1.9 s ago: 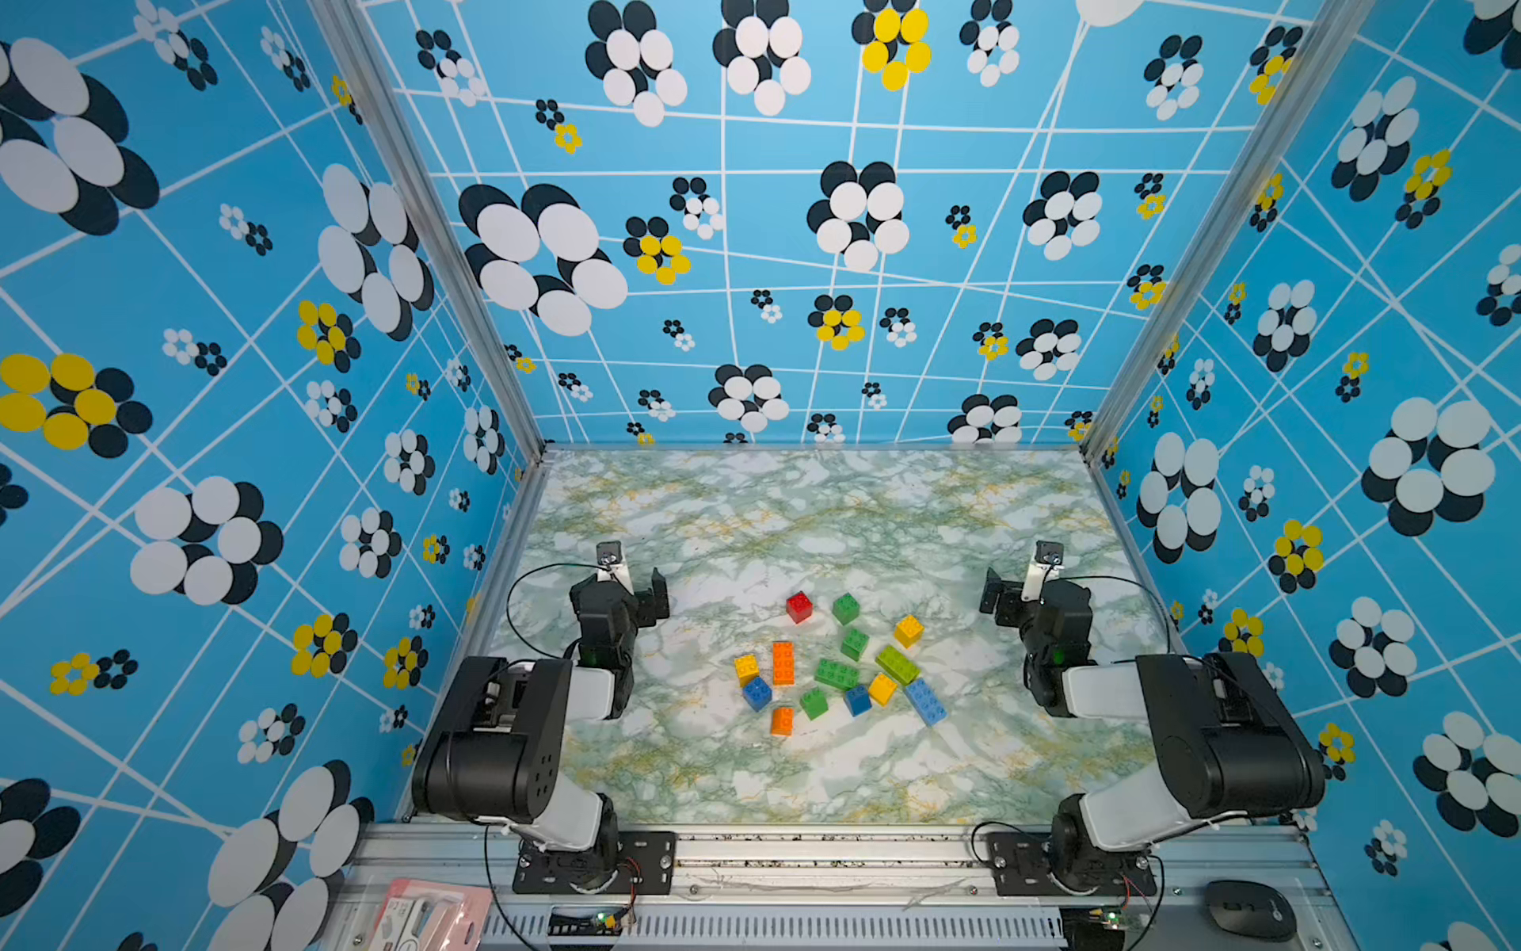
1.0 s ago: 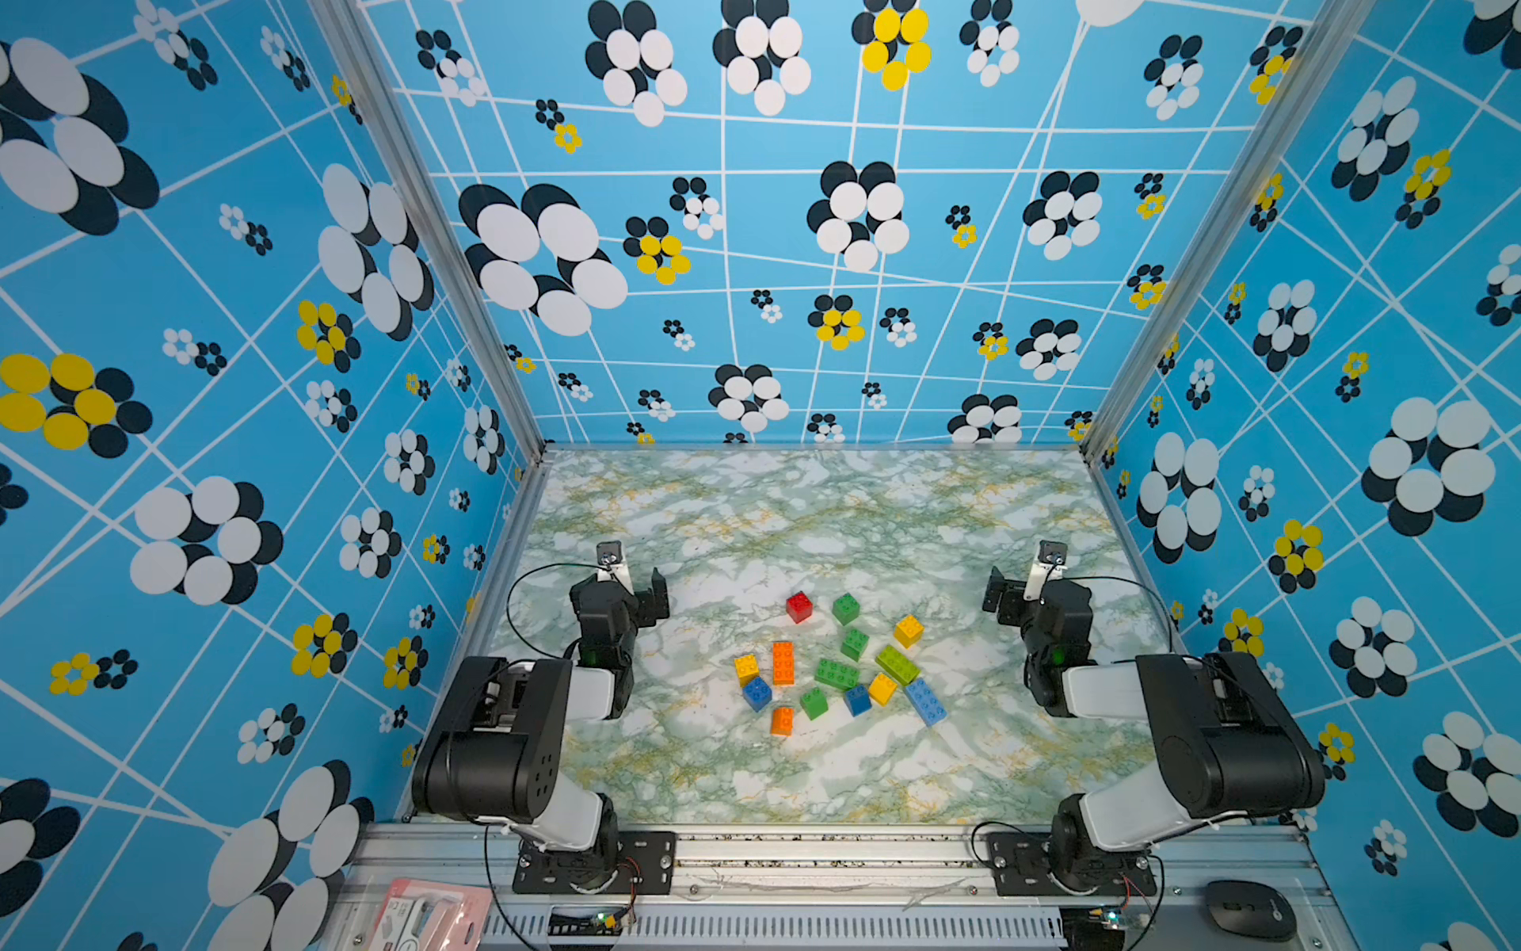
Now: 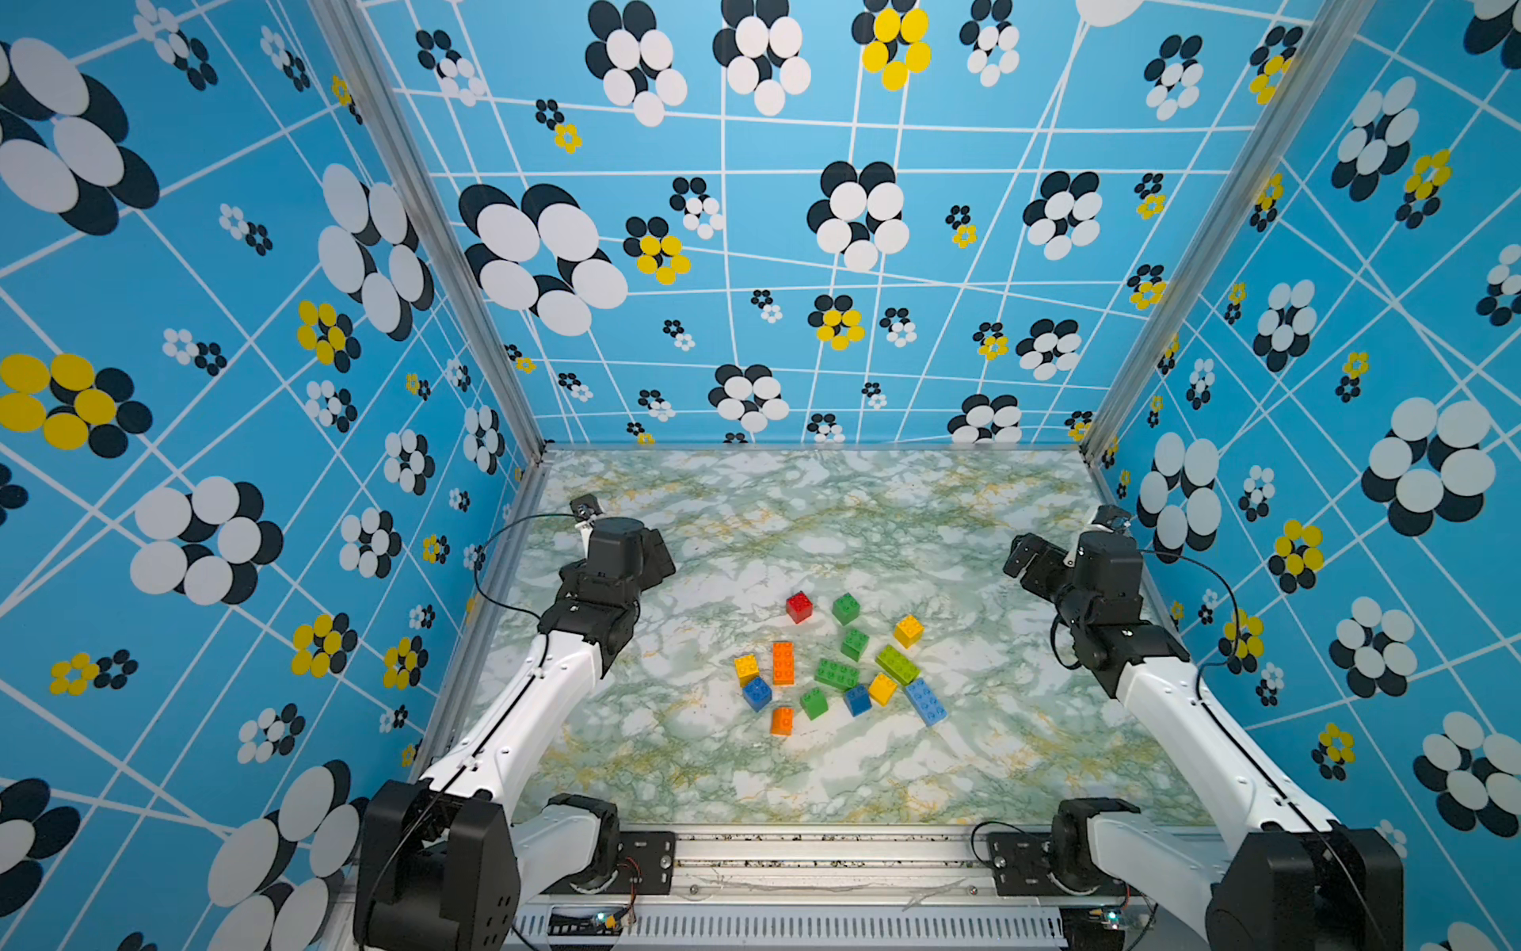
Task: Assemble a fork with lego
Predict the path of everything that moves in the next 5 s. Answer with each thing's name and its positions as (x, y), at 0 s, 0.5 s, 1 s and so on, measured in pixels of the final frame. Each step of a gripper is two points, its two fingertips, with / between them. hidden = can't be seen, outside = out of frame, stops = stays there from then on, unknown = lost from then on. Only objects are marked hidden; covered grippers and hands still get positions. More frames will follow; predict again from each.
small yellow brick: (908, 630) (908, 630) (908, 630) (908, 630) (908, 630) (908, 630) hidden (867, 623) (858, 629) stops
robot's left gripper: (594, 564)/(652, 541) (715, 599)/(774, 598) (783, 626)/(837, 630) (800, 624)/(846, 626) (802, 631)/(847, 633) (803, 631)/(846, 633) (816, 633)/(862, 637) (770, 643)/(811, 633) stops
robot's right gripper: (1016, 540)/(1071, 567) (931, 596)/(983, 607) (901, 635)/(939, 627) (890, 620)/(917, 606) (894, 631)/(916, 616) (899, 629)/(914, 618) (903, 600)/(920, 593) (865, 615)/(880, 604) (848, 623)/(858, 608) (850, 637)/(858, 622) (847, 637)/(856, 622)

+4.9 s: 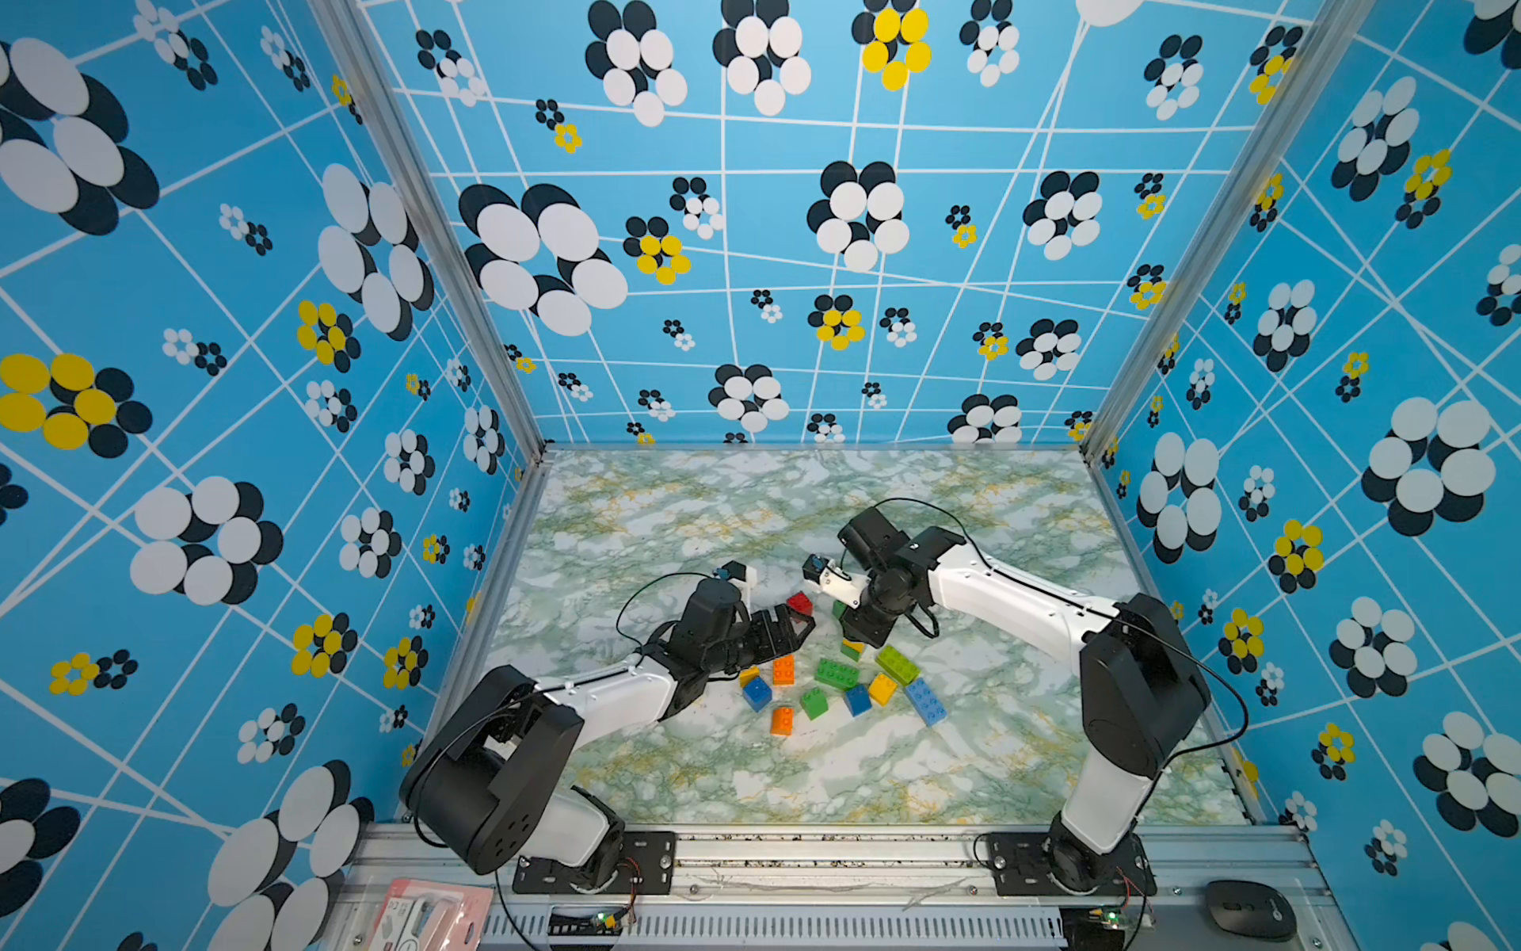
small yellow brick: (856, 637) (856, 637) (856, 637) (856, 637) (856, 637) hidden hidden hidden (879, 611) stops
small green brick: (853, 647) (853, 647) (853, 647) (854, 648) (856, 649) (861, 641) (872, 627) stops
robot's left gripper: (778, 638)/(813, 623) (778, 639)/(814, 626) (776, 642)/(814, 630) (776, 646)/(815, 635) (778, 642)/(817, 631) (782, 637)/(823, 629) (793, 616)/(835, 611) (800, 621)/(843, 616) (801, 623)/(844, 619) (829, 660)/(875, 668) (831, 669)/(876, 674)
robot's right gripper: (848, 637)/(856, 622) (846, 635)/(855, 620) (848, 637)/(856, 622) (850, 639)/(859, 624) (851, 641)/(861, 626) (849, 634)/(862, 622) (871, 604)/(887, 596) (871, 607)/(886, 599) (861, 612)/(894, 592) (903, 667)/(934, 656) (905, 689)/(933, 680)

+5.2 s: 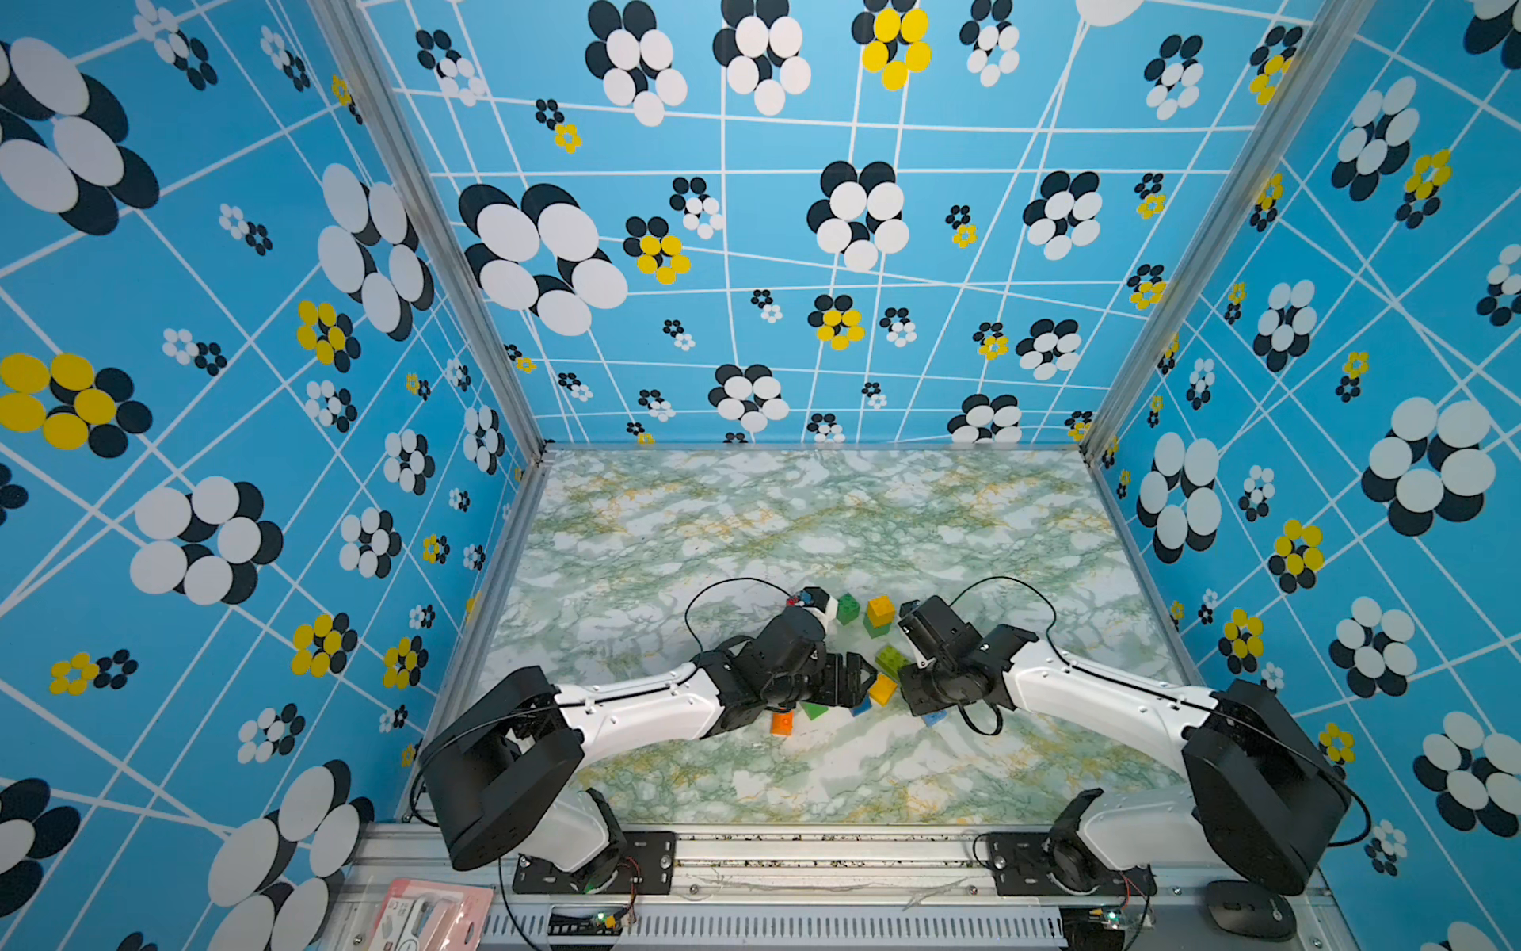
long light blue brick: (924, 701) (924, 701) hidden hidden hidden (932, 661) hidden hidden hidden hidden hidden
robot's left gripper: (830, 669)/(875, 675) (830, 671)/(875, 677) (837, 682)/(880, 689) (837, 682)/(880, 689) (837, 682)/(880, 689) (826, 634)/(866, 633) (819, 596)/(855, 589) stops
robot's right gripper: (904, 694)/(931, 685) (913, 705)/(941, 698) (915, 713)/(942, 706) (920, 716)/(942, 710) (924, 715)/(943, 710) (926, 663)/(945, 657) (883, 594)/(901, 588) (868, 589)/(885, 583) stops

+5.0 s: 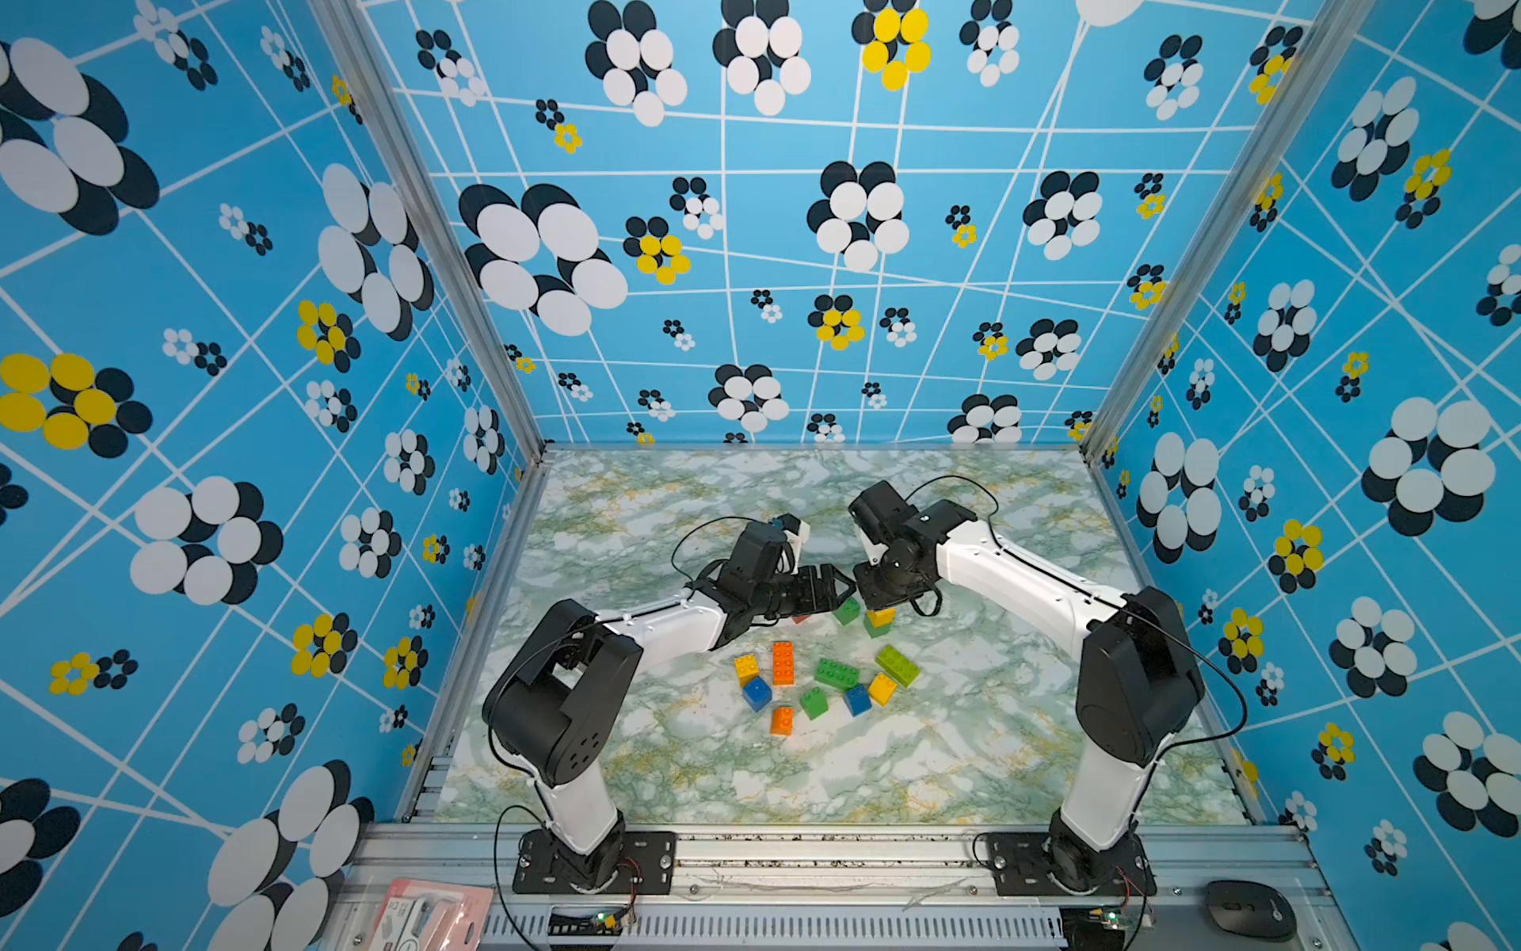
robot's left gripper: (820, 593)/(854, 586) (820, 593)/(855, 586) (822, 593)/(857, 586) (822, 593)/(857, 586) (824, 594)/(859, 588) (825, 595)/(860, 589) (824, 595)/(859, 589) (824, 594)/(859, 588) (819, 594)/(857, 590) (837, 644)/(878, 647) (837, 644)/(877, 646)
robot's right gripper: (870, 598)/(887, 593) (868, 591)/(885, 586) (870, 597)/(888, 592) (870, 597)/(888, 592) (870, 598)/(887, 592) (869, 596)/(886, 591) (869, 597)/(886, 592) (865, 601)/(890, 594) (867, 606)/(901, 597) (894, 662)/(923, 655) (883, 663)/(913, 657)

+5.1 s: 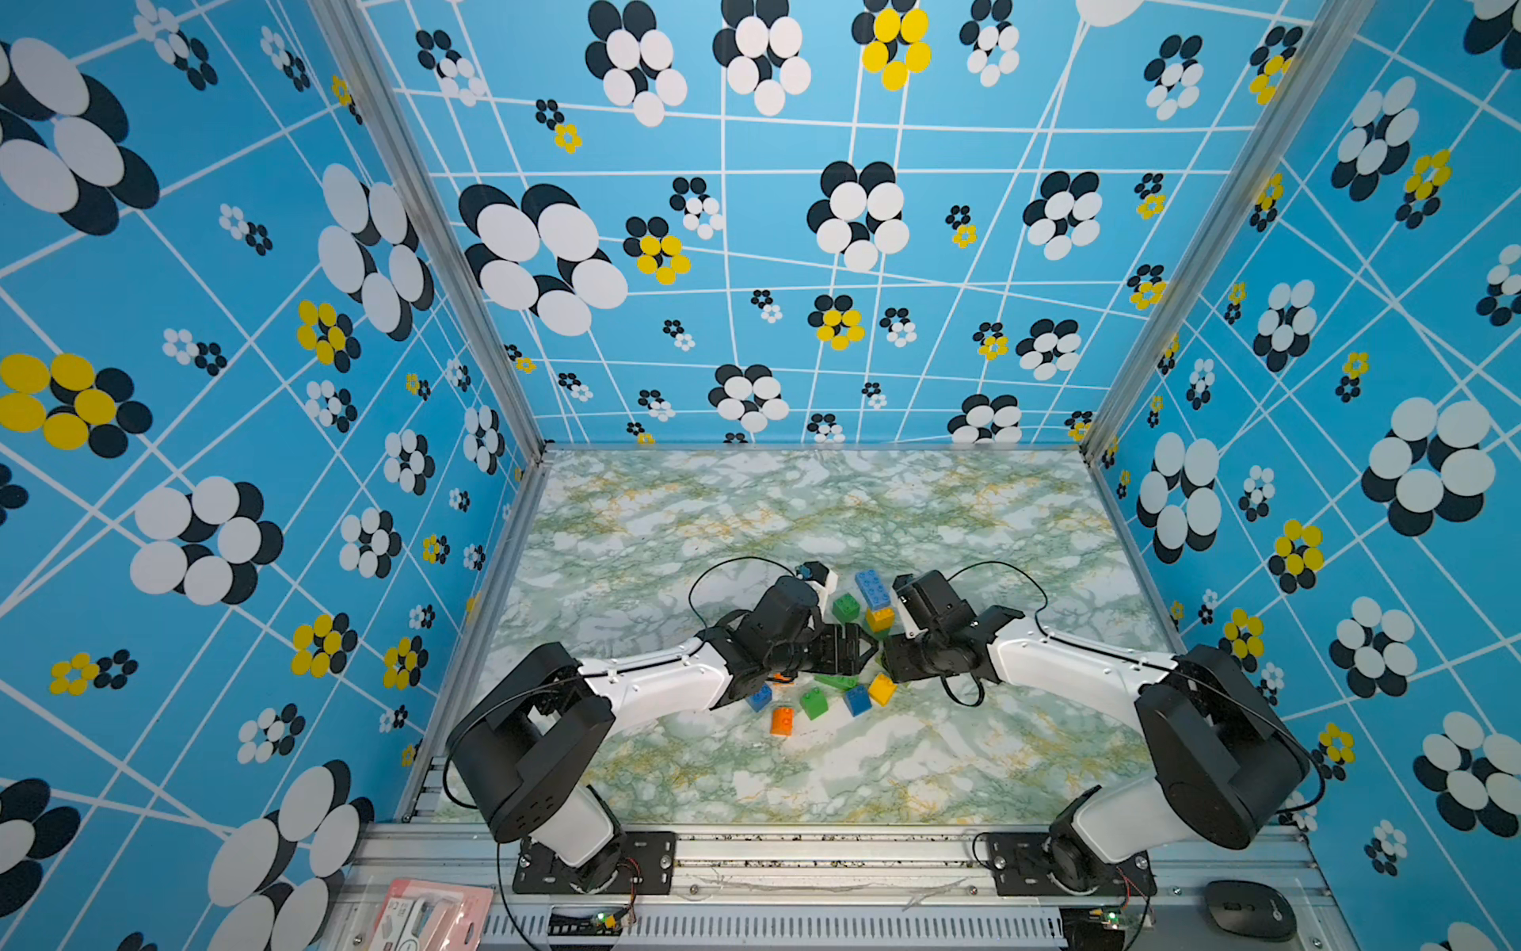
long lime green brick: (896, 663) (920, 666) (917, 668) (917, 668) (918, 668) (922, 666) hidden (917, 634) (905, 631) (897, 626) (894, 623)
robot's left gripper: (837, 644)/(877, 646) (842, 648)/(882, 652) (837, 634)/(875, 634) (838, 633)/(876, 633) (839, 633)/(878, 633) (836, 621)/(874, 620) (819, 580)/(855, 573) (819, 567)/(852, 557) stops
robot's right gripper: (884, 662)/(912, 657) (908, 656)/(936, 656) (902, 647)/(931, 647) (900, 649)/(923, 648) (903, 651)/(922, 650) (912, 636)/(930, 635) (908, 618)/(925, 612) (897, 615)/(913, 608) (884, 616)/(900, 610) stops

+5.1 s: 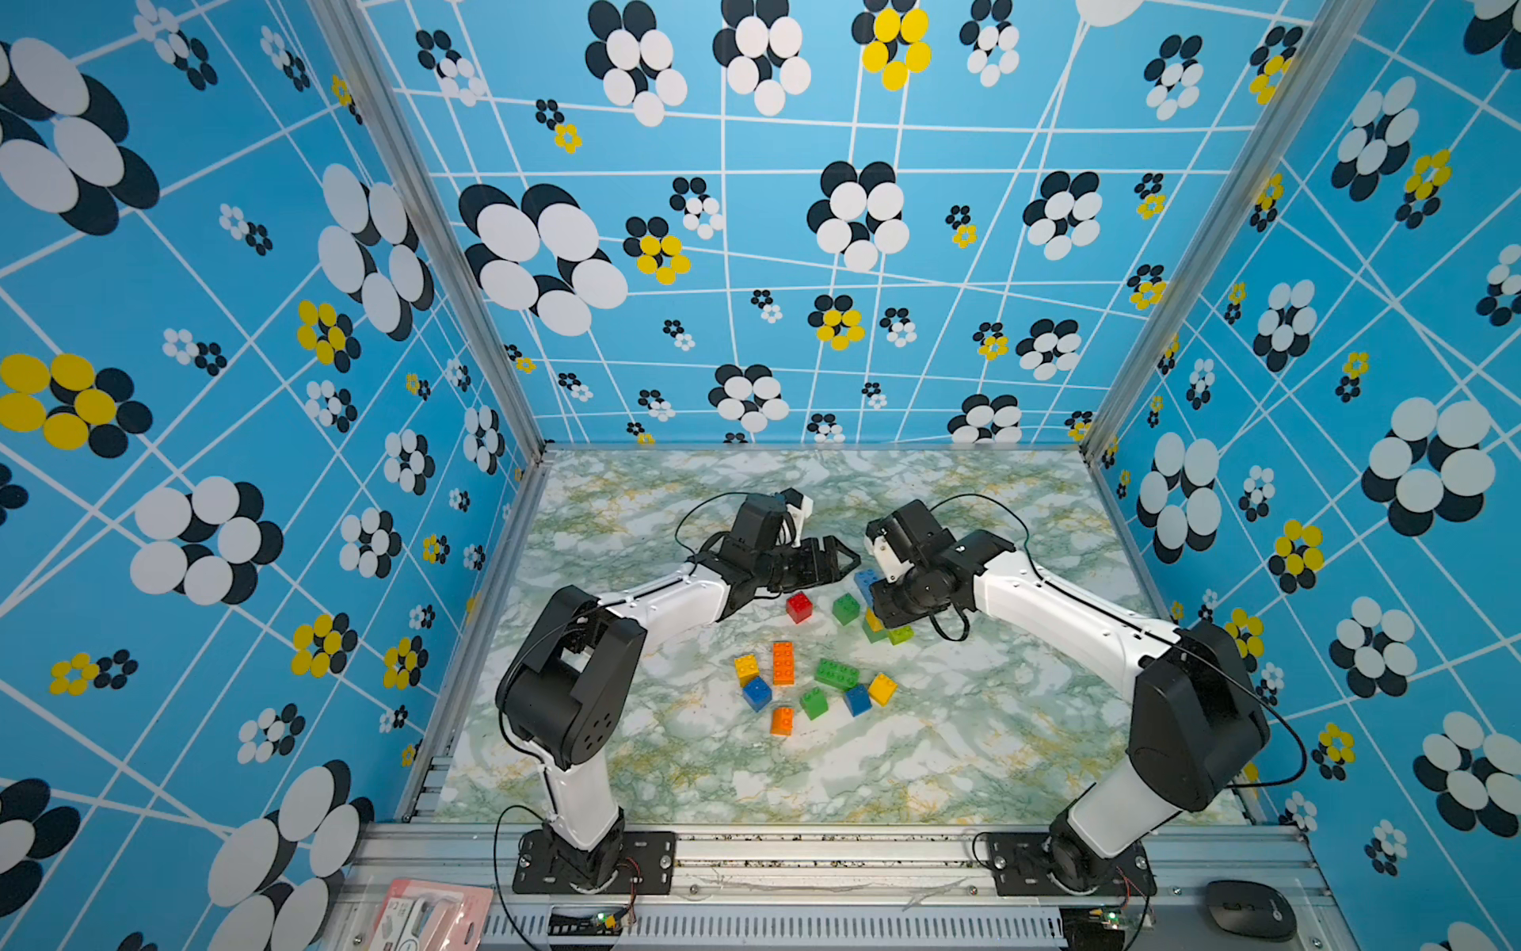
robot's left gripper: (826, 569)/(859, 560) (826, 569)/(860, 560) (826, 570)/(860, 560) (826, 570)/(860, 561) (826, 570)/(859, 561) (806, 580)/(844, 574) (758, 635)/(799, 629) (719, 659)/(756, 643) (719, 655)/(753, 636) (723, 642)/(755, 623) (723, 642)/(755, 623)
robot's right gripper: (876, 611)/(892, 605) (876, 612)/(892, 606) (876, 614)/(892, 607) (876, 616)/(892, 608) (867, 624)/(902, 608) (878, 606)/(911, 592) (808, 654)/(840, 641) (783, 638)/(812, 631) (785, 600)/(812, 593) stops

